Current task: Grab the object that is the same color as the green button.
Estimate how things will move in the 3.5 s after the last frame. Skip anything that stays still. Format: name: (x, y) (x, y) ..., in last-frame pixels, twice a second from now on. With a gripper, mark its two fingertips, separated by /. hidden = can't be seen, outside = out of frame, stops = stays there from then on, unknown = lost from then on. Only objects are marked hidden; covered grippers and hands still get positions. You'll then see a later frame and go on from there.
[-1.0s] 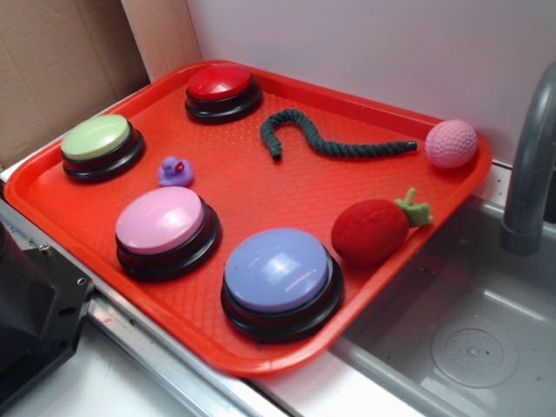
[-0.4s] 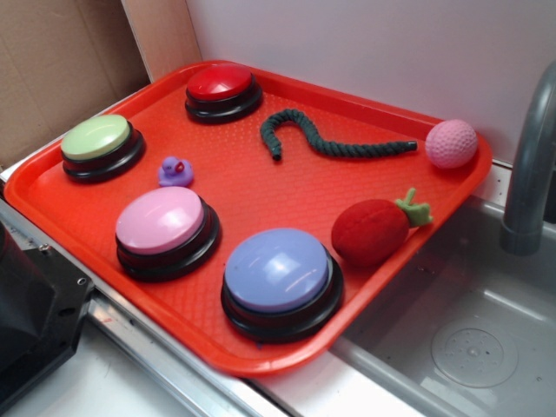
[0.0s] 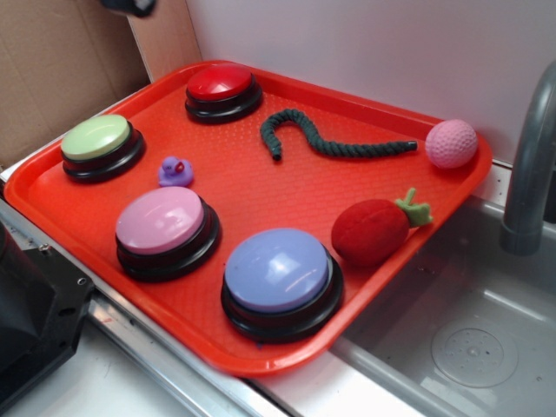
dark green rope: (321, 144) (321, 144) (324, 143) (330, 138) (339, 129) (300, 123) (252, 57) (202, 33)
robot's right gripper: outside/(140, 14) (210, 58)/(264, 73) (250, 100)/(300, 117) (262, 122)/(307, 139) (271, 132)/(306, 141) (245, 127)/(262, 132) (205, 35)/(221, 38) outside

